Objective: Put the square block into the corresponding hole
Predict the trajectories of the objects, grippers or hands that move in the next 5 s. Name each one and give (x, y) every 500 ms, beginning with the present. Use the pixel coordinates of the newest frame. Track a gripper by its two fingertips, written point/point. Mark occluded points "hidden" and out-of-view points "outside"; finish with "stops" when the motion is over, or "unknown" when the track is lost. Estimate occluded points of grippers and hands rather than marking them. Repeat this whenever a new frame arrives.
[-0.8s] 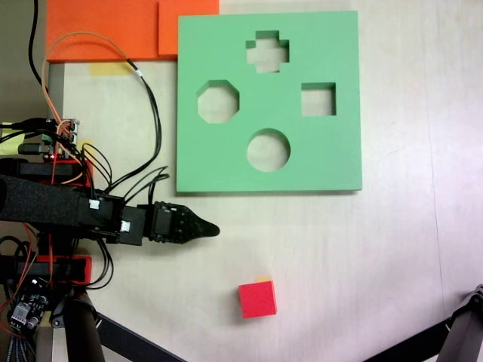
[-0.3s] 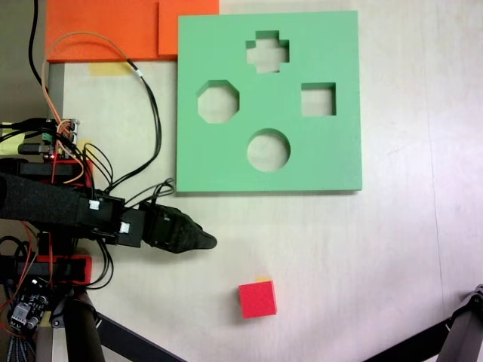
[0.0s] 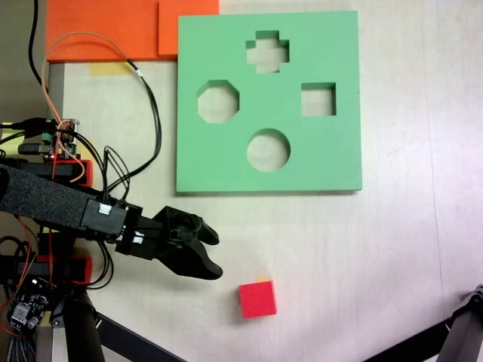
red square block: (257, 299) (257, 299) (257, 299) (257, 299) hidden hidden (260, 216) (287, 125) (314, 96) (319, 93) (319, 94)
black robot gripper: (218, 241)/(221, 274) (238, 253)/(235, 301) (246, 259)/(244, 310) (255, 266)/(254, 319) (255, 267)/(253, 312) (253, 267)/(250, 300) (261, 200)/(257, 231) (284, 108)/(281, 140) (308, 81)/(308, 114) (313, 78)/(313, 111) (307, 76)/(308, 118)

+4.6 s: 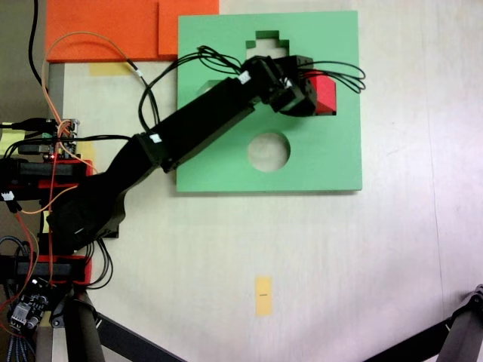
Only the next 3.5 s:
black robot gripper: (312, 78)/(313, 111) (306, 75)/(306, 120) (300, 73)/(299, 129) (285, 138)/(285, 202) (263, 213)/(265, 267) (240, 239)/(241, 256) (223, 241)/(224, 243) (219, 238)/(220, 240)

